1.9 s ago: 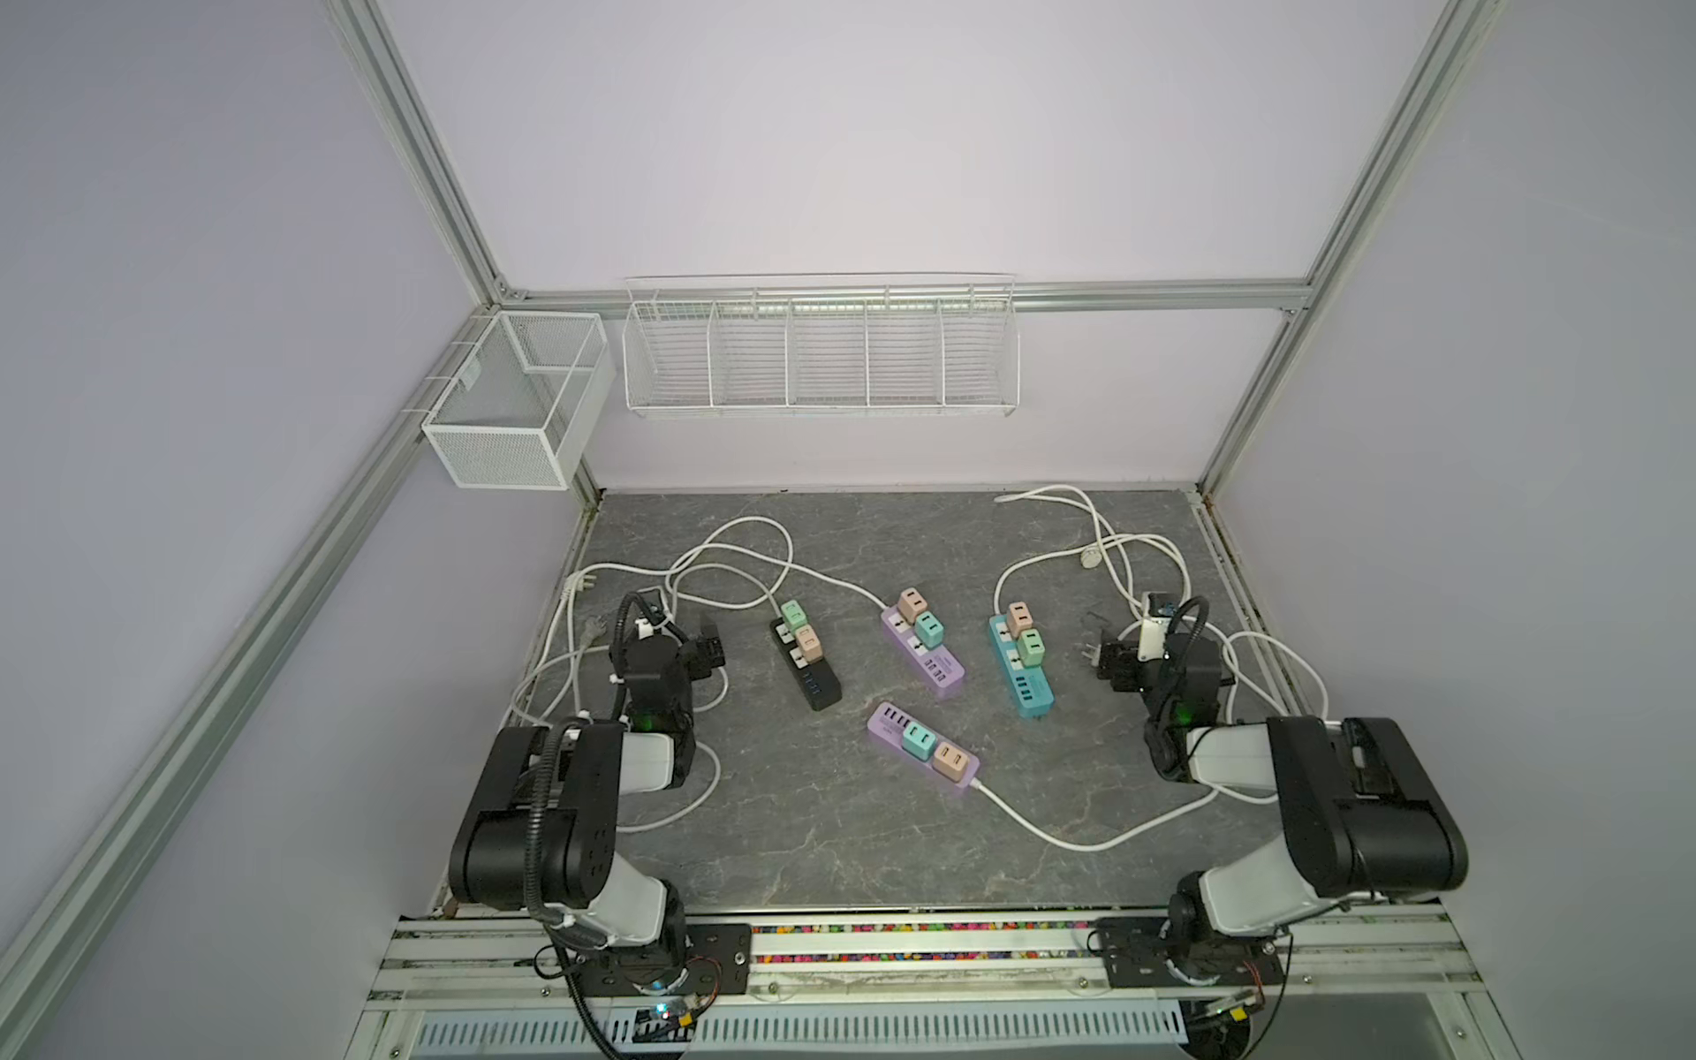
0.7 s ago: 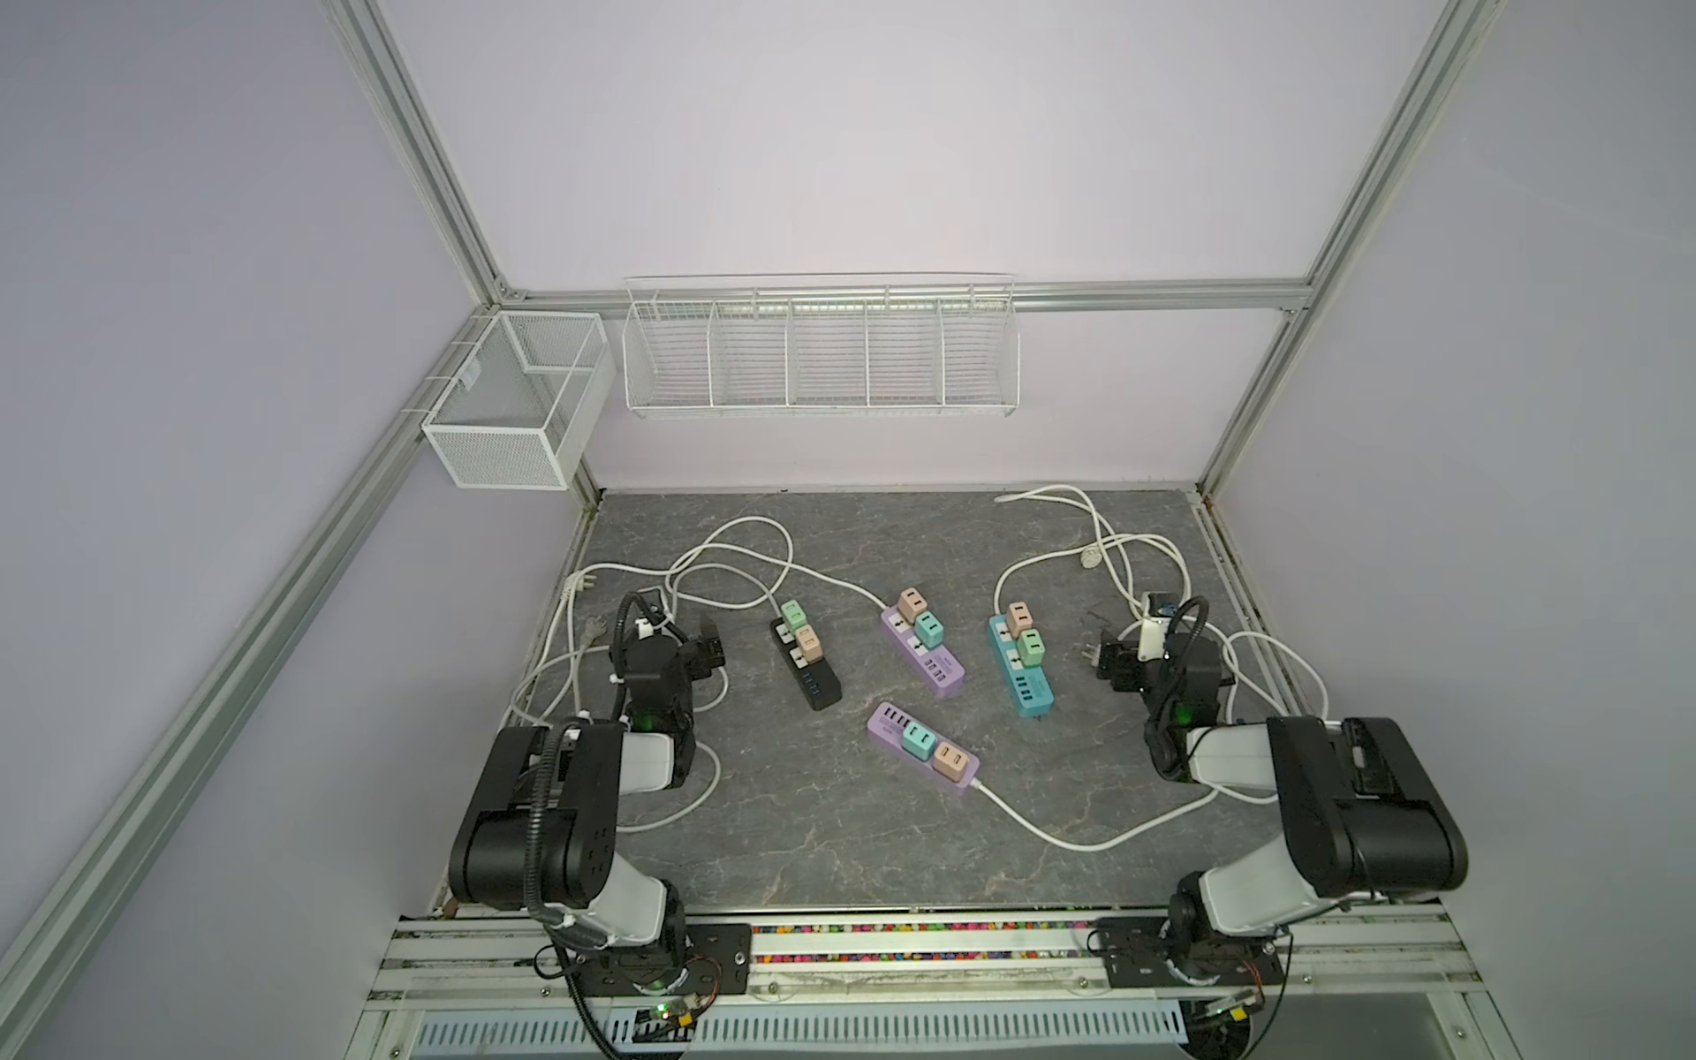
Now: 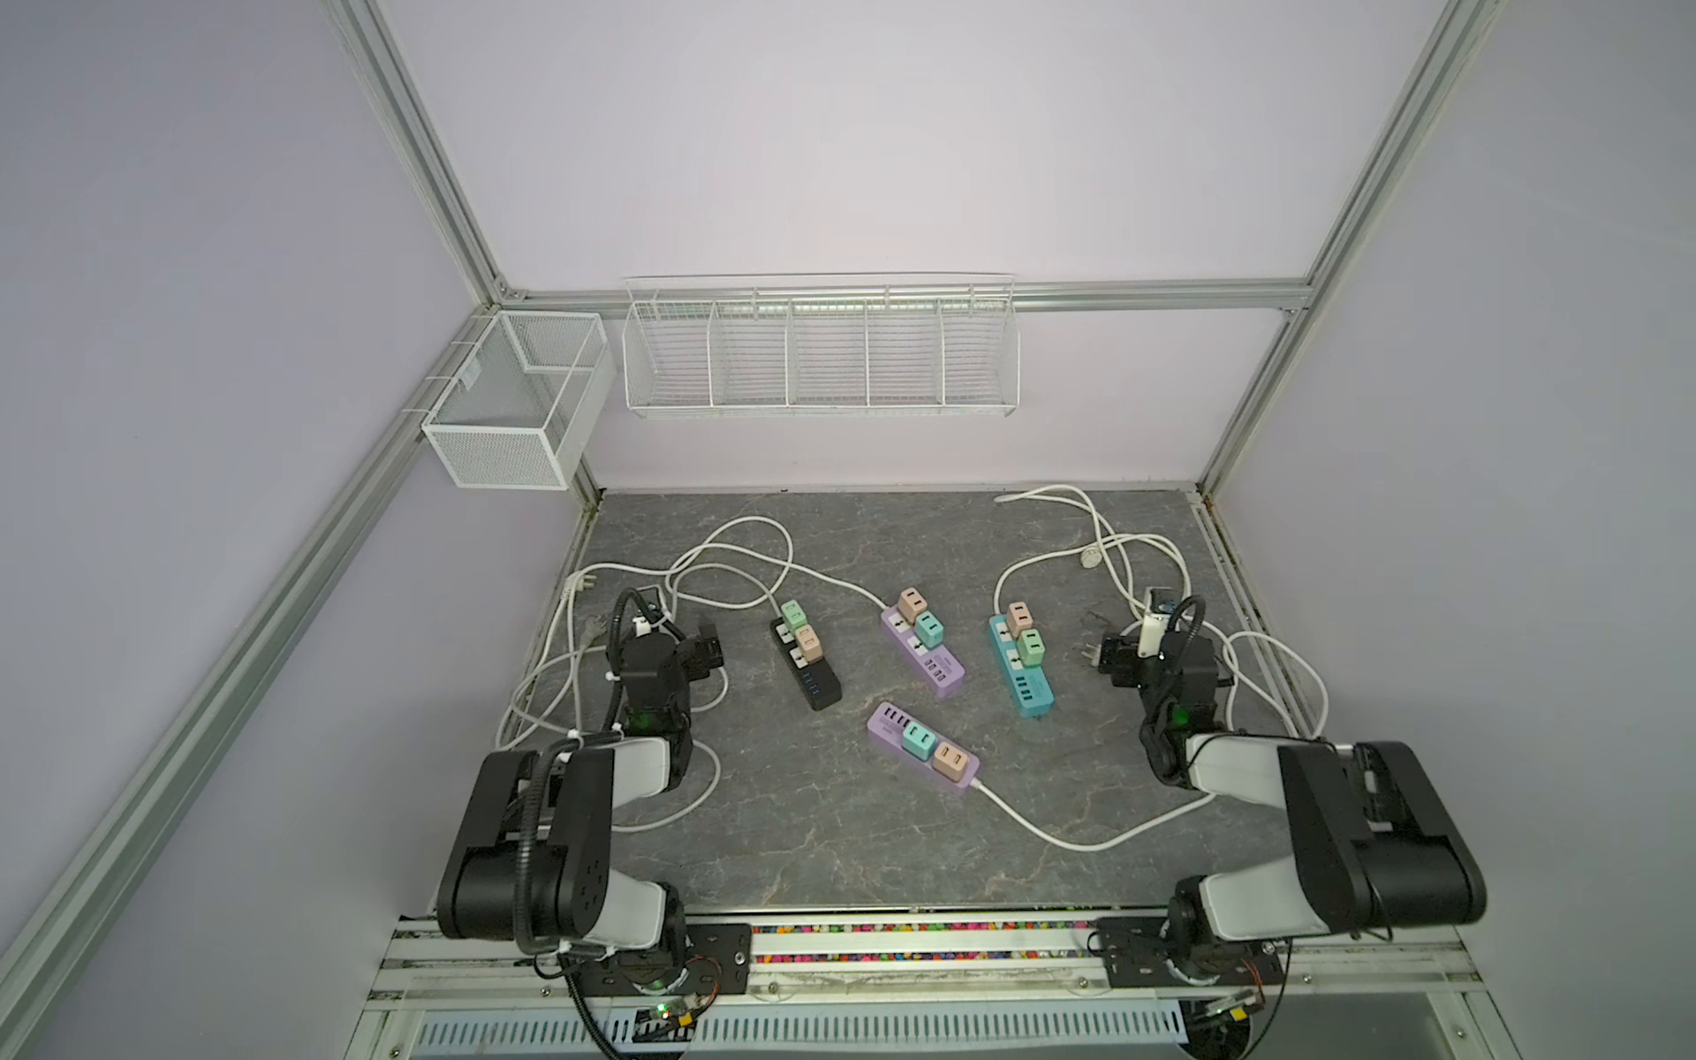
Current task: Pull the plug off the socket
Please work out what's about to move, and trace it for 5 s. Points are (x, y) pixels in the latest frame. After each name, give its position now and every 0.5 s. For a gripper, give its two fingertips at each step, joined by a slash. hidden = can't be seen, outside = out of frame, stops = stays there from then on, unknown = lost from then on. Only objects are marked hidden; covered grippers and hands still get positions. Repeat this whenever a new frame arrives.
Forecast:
black power strip: (806, 662) (806, 662) (806, 662) (806, 662) (806, 662) (806, 662) (806, 662) (810, 662) (836, 660) stops
left gripper: (705, 625)/(721, 657) (686, 612)/(705, 639) (678, 615)/(705, 649) (714, 629)/(738, 662) (748, 641)/(769, 672) (759, 634)/(777, 663) (766, 634)/(784, 663) (777, 634)/(796, 663) (800, 638)/(816, 667) (780, 616)/(796, 642) (769, 587)/(784, 613)
right gripper: (1102, 673)/(1105, 639) (1126, 620)/(1140, 586) (1102, 623)/(1116, 588) (990, 656)/(990, 621) (880, 687)/(866, 653) (829, 675)/(813, 645) (817, 660)/(803, 635) (818, 657)/(805, 633) (835, 657)/(822, 636) stops

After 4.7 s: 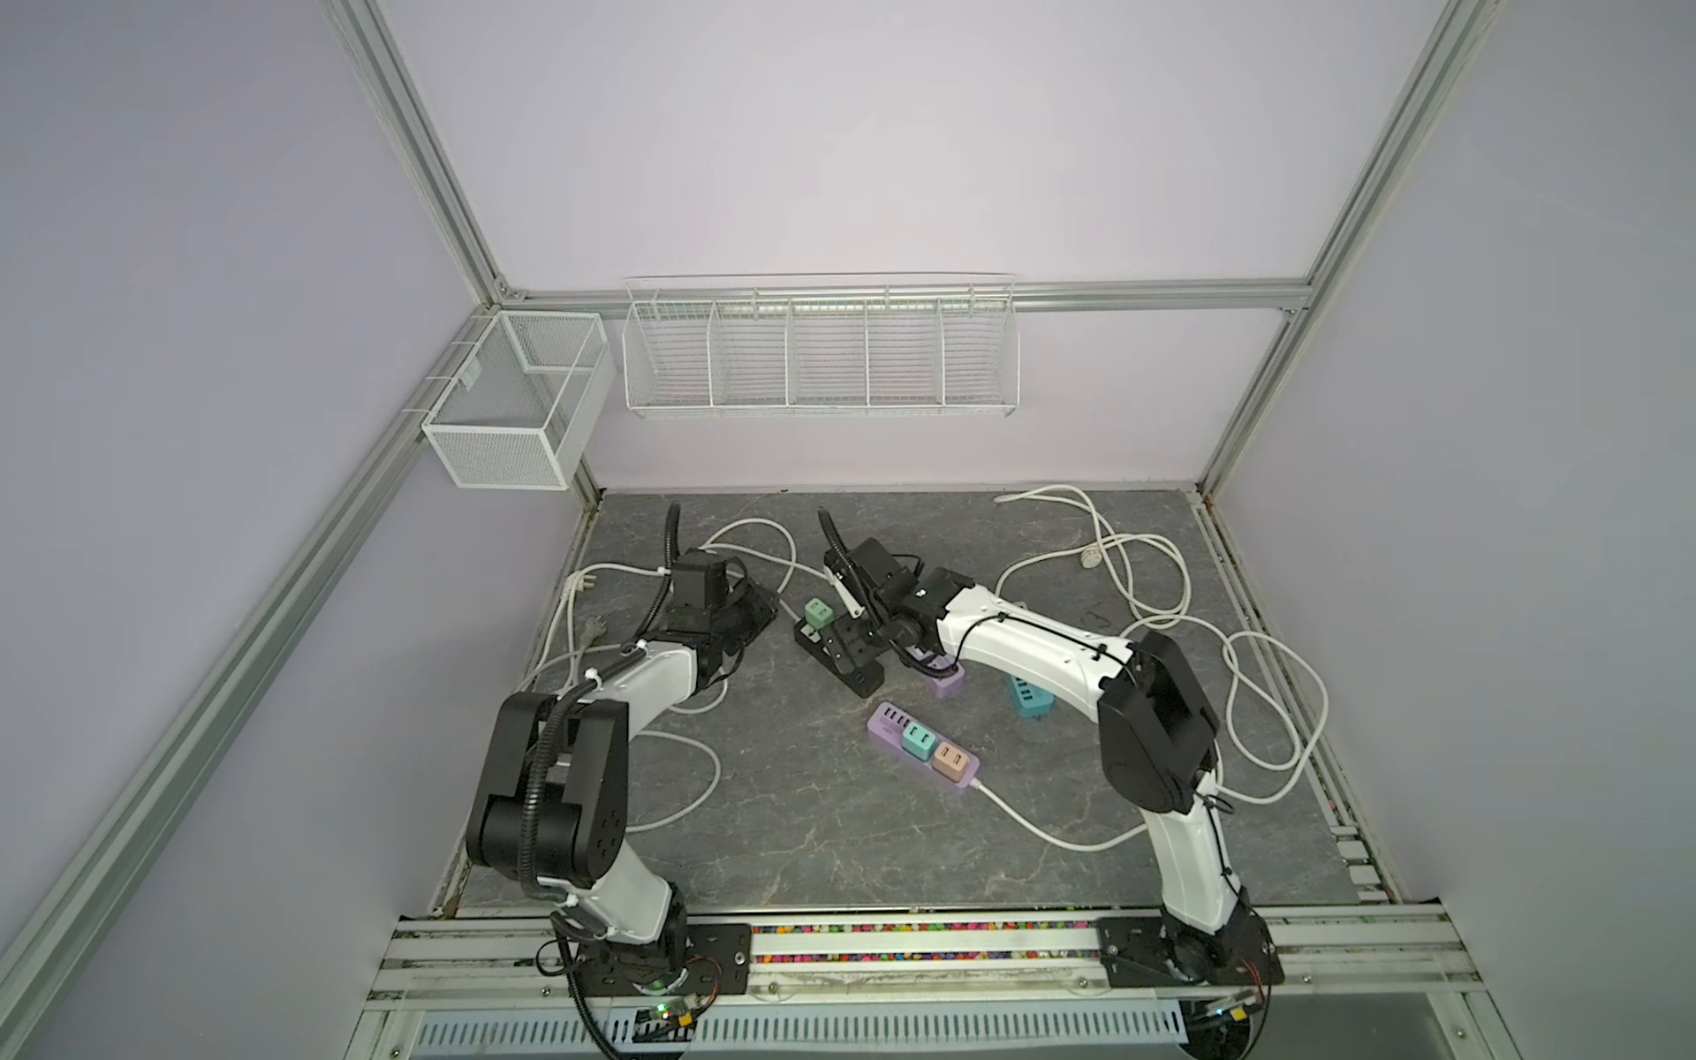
left gripper: (763, 588)/(779, 612) (772, 587)/(787, 614) (784, 592)/(796, 620) (800, 612)/(811, 638) (797, 611)/(808, 637) (802, 629)/(816, 655) (815, 645)/(830, 668) stops

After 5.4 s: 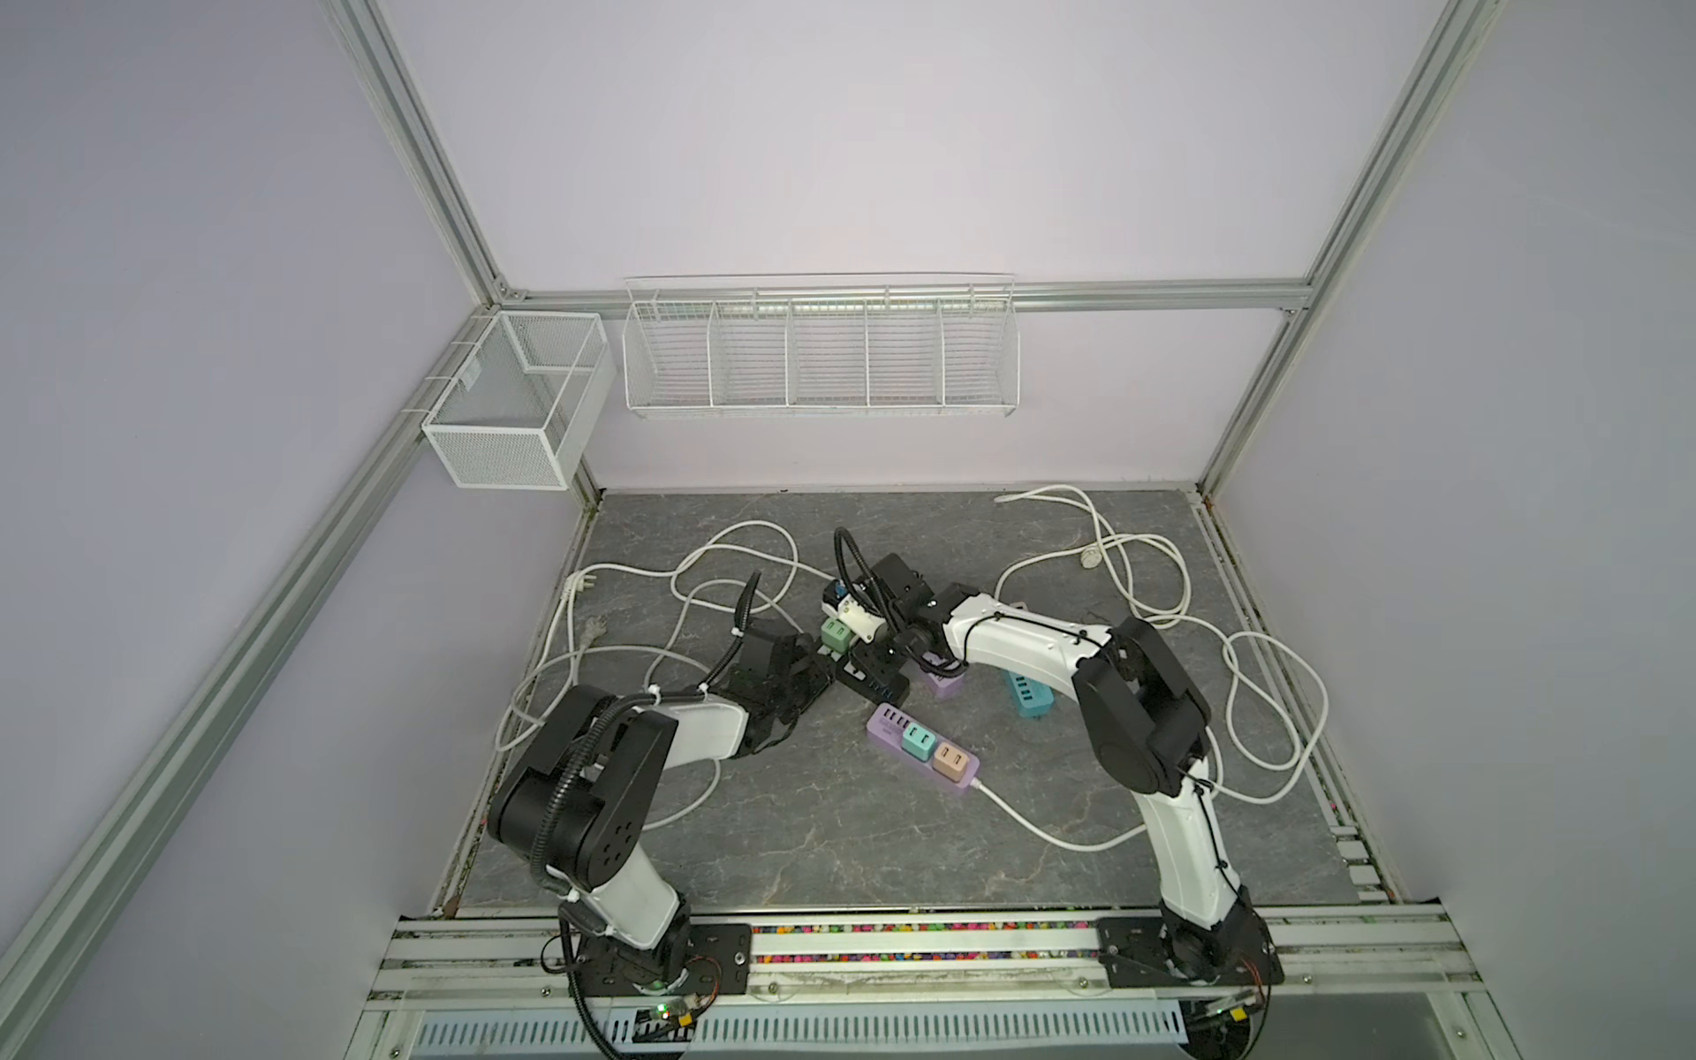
left gripper: (824, 655)/(837, 673) (824, 655)/(837, 673) (824, 655)/(837, 673) (822, 653)/(835, 673) (811, 647)/(824, 670) (765, 654)/(781, 689) (729, 684)/(745, 726) stops
right gripper: (864, 670)/(848, 649) (869, 667)/(853, 648) (874, 663)/(858, 644) (880, 656)/(864, 635) (882, 652)/(866, 631) (837, 684)/(821, 665) (795, 710)/(779, 692) (771, 717)/(756, 698) (765, 720)/(748, 701) (768, 722)/(749, 699) (779, 719)/(759, 691)

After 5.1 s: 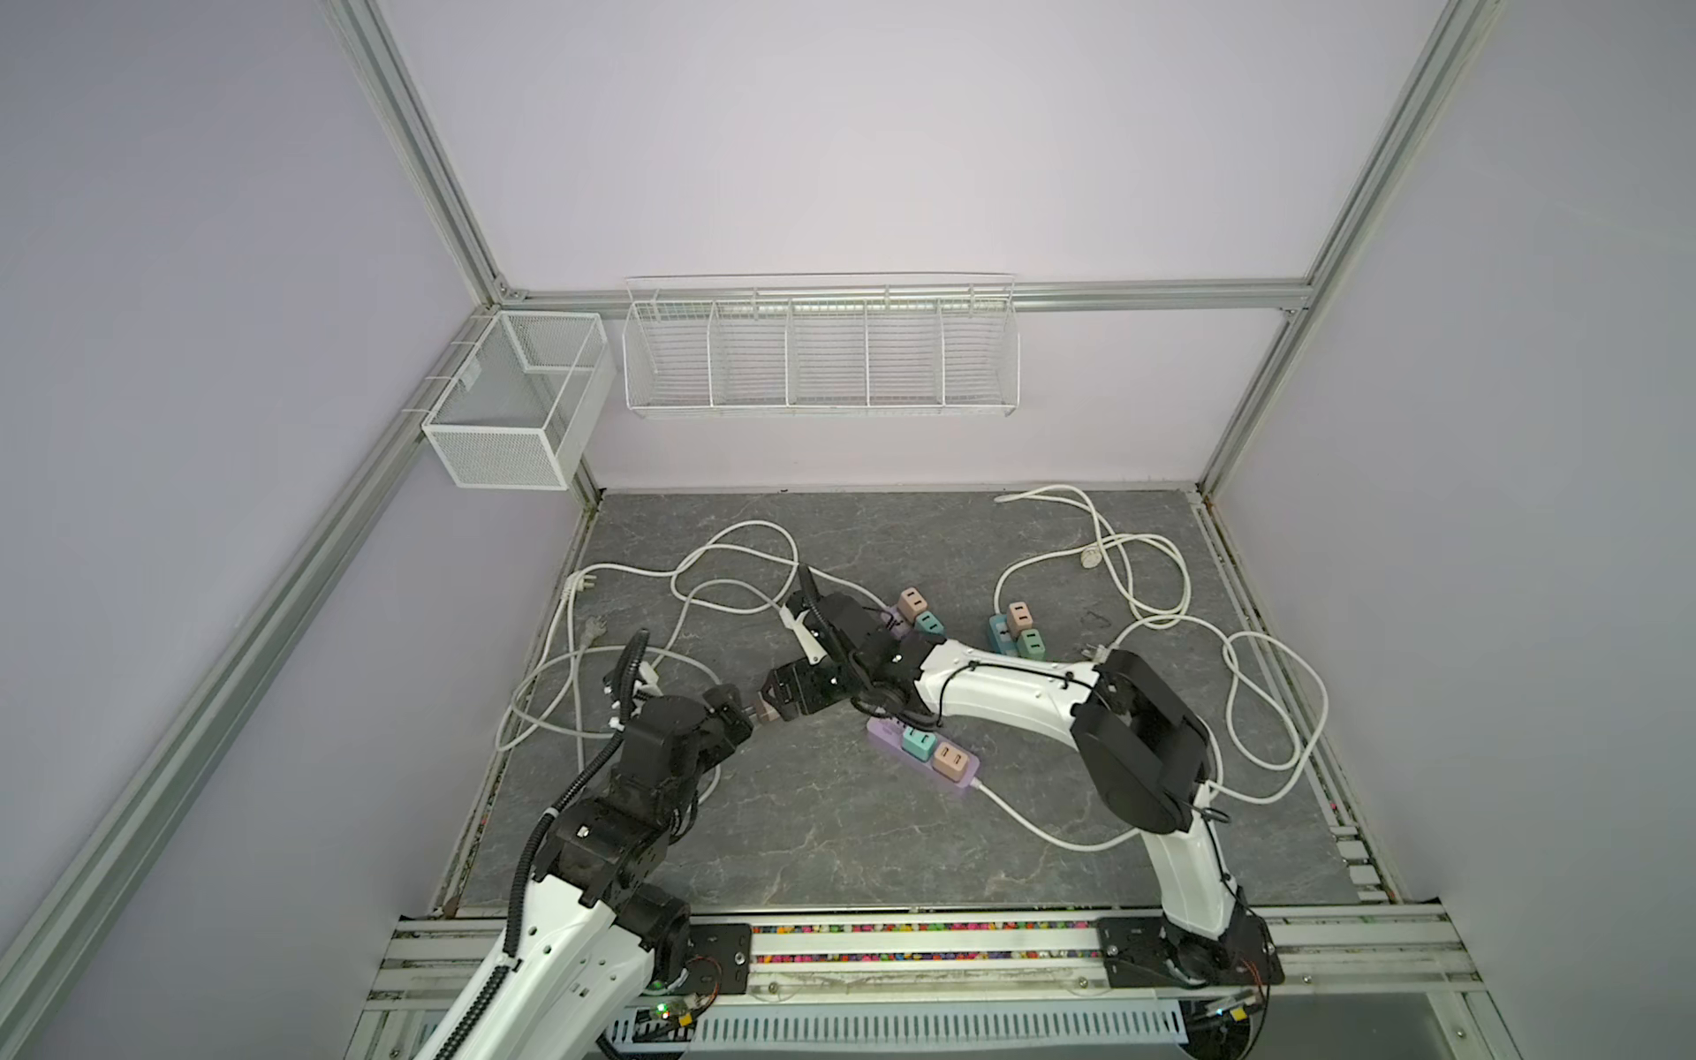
left gripper: (729, 689)/(750, 729) (744, 668)/(765, 708) (763, 644)/(784, 685) (778, 630)/(796, 663) (796, 619)/(809, 645) (800, 625)/(814, 649) (803, 628)/(816, 652) stops
right gripper: (782, 718)/(760, 689) (835, 669)/(815, 638) (863, 647)/(844, 617) (856, 657)/(837, 628) (845, 655)/(826, 628) stops

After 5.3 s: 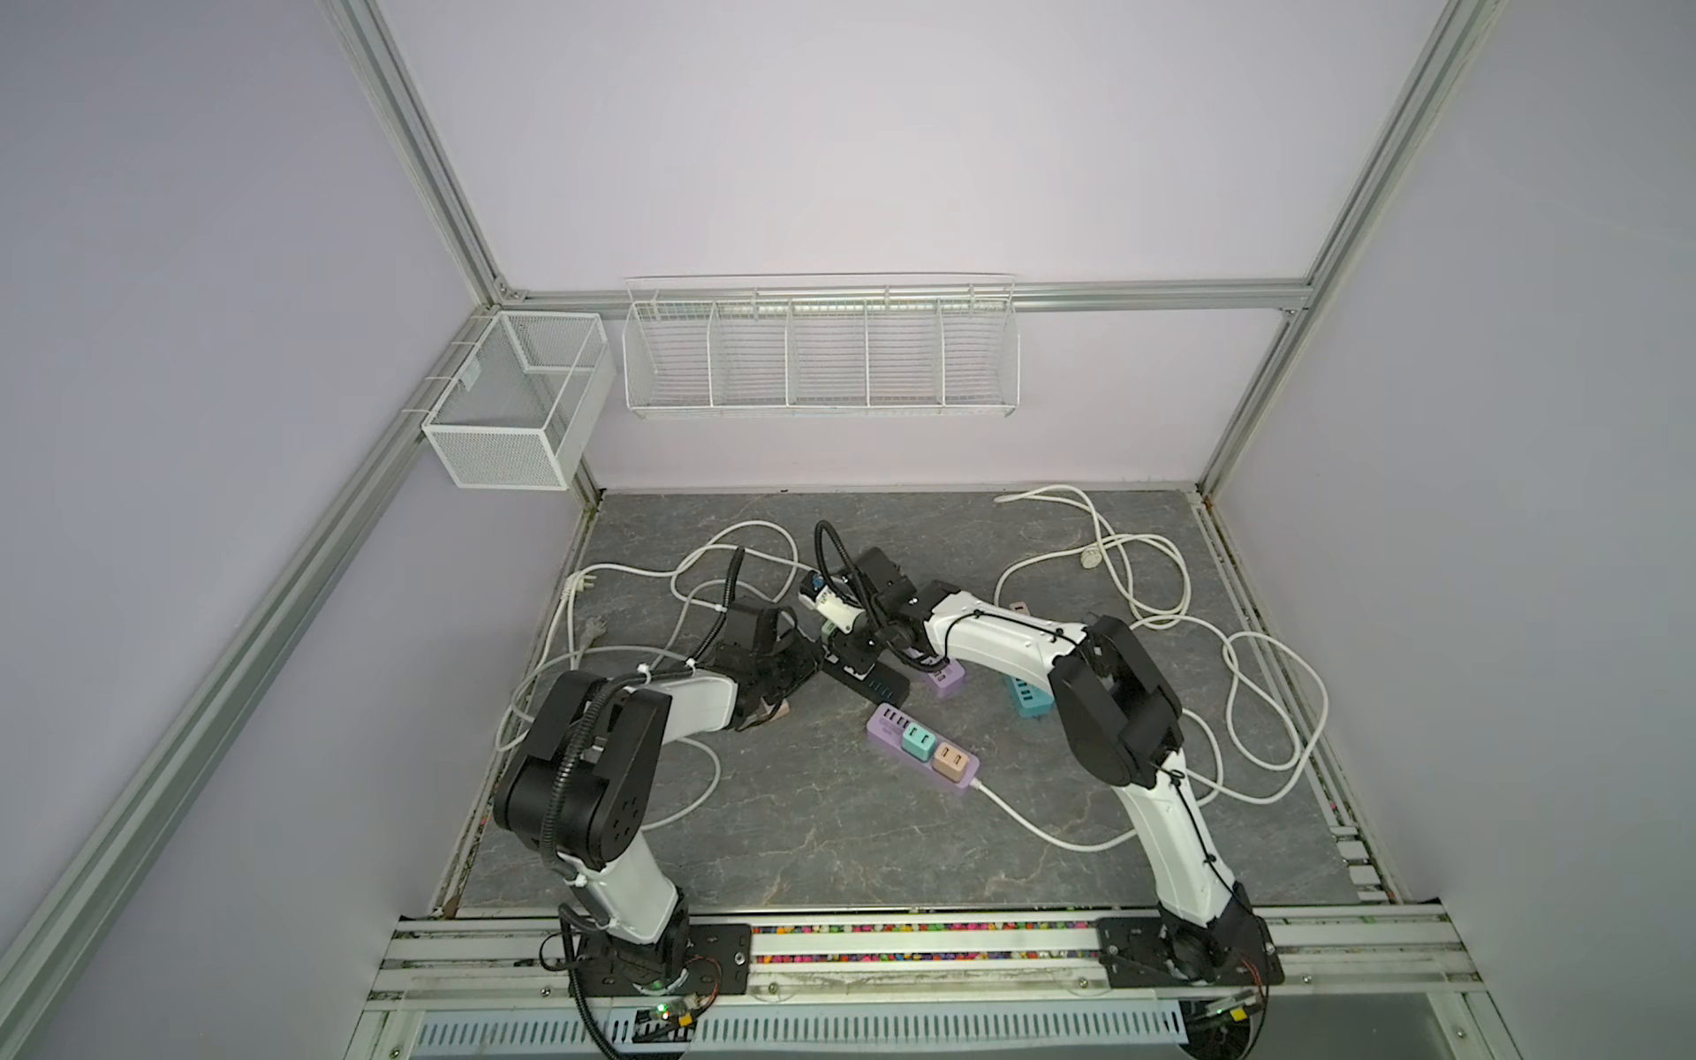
green plug adapter: (832, 633) (832, 633) (832, 632) (832, 628) (837, 621) (848, 618) (835, 645) (816, 677) (803, 694) stops
left gripper: (808, 641)/(822, 662) (808, 641)/(822, 662) (809, 641)/(823, 662) (810, 641)/(823, 662) (805, 643)/(818, 664) (797, 646)/(810, 669) (775, 656)/(790, 685) (753, 667)/(769, 702) (745, 678)/(760, 713) stops
right gripper: (837, 652)/(822, 631) (837, 652)/(822, 631) (839, 651)/(823, 630) (840, 646)/(824, 625) (844, 640)/(829, 617) (854, 637)/(843, 611) (839, 665)/(825, 641) (819, 698)/(803, 676) (808, 715)/(792, 692) (798, 723)/(779, 700) (803, 728)/(784, 701)

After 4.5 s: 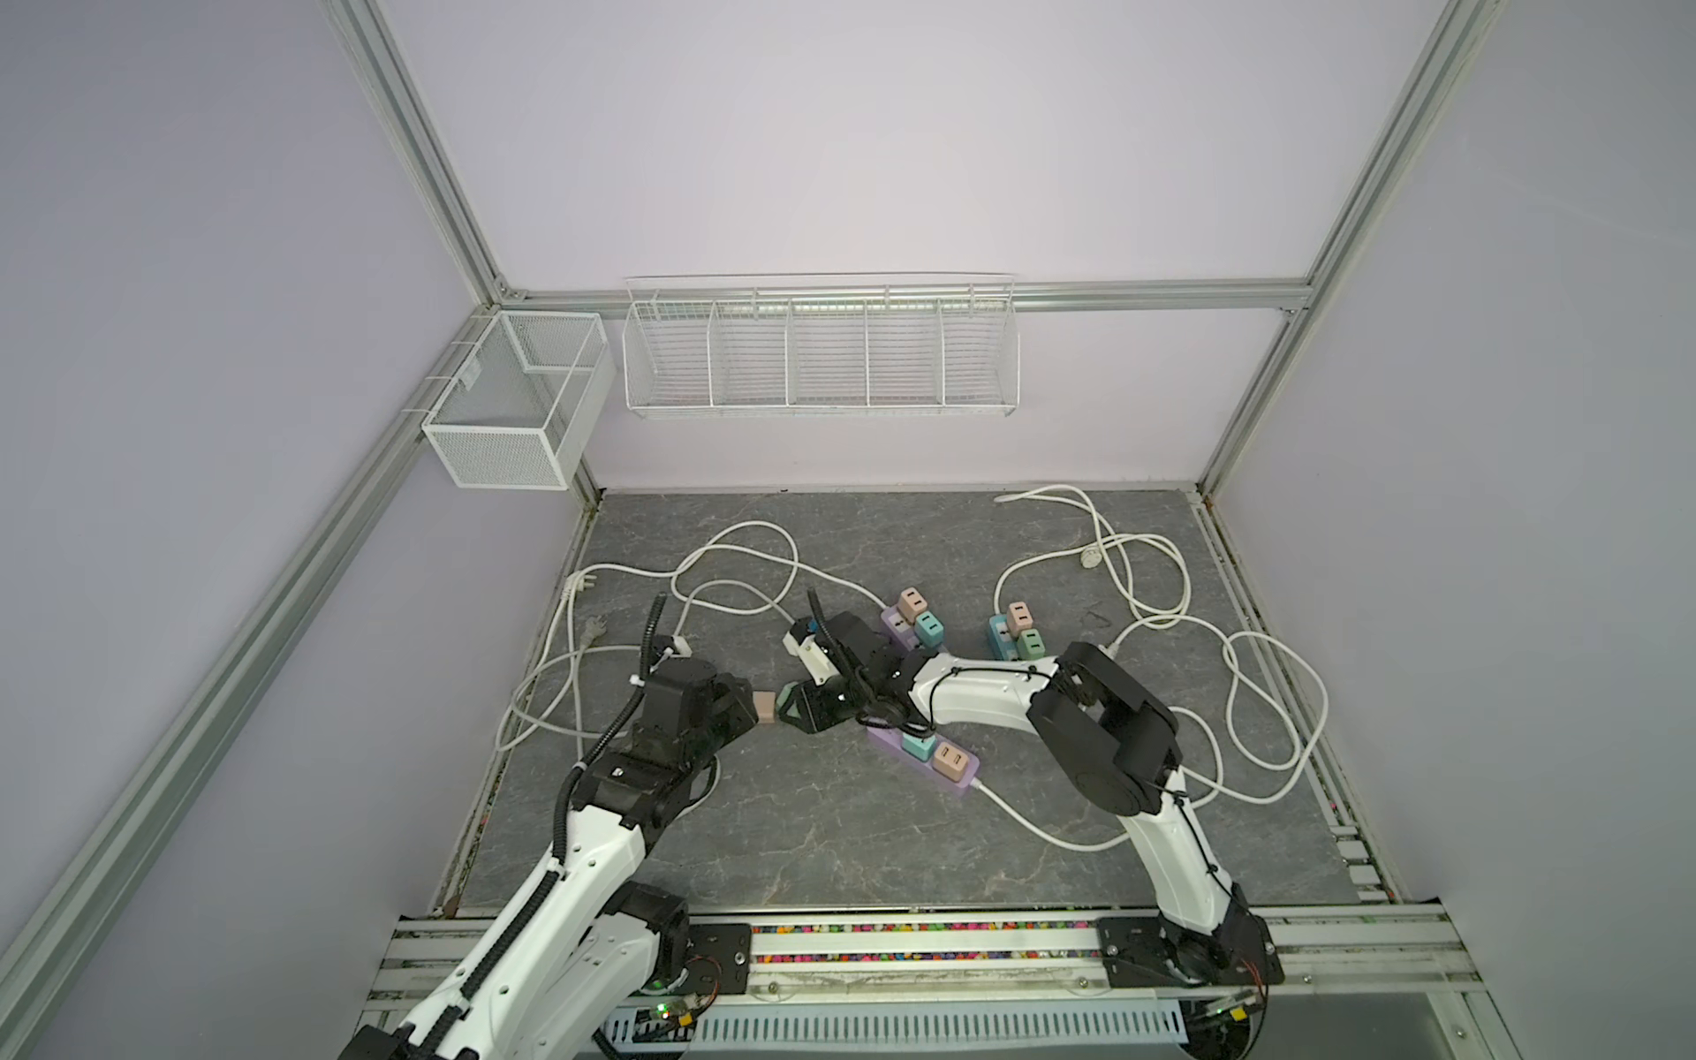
left gripper: (739, 681)/(755, 715) (738, 681)/(754, 715) (738, 680)/(754, 714) (754, 682)/(770, 715) (791, 691)/(807, 721) (831, 705)/(847, 731) (851, 714)/(867, 737) stops
right gripper: (798, 723)/(779, 700) (803, 728)/(784, 701) (811, 719)/(791, 690) (845, 706)/(824, 676) (912, 722)/(890, 689) (933, 746)/(911, 715) (929, 758)/(905, 730) stops

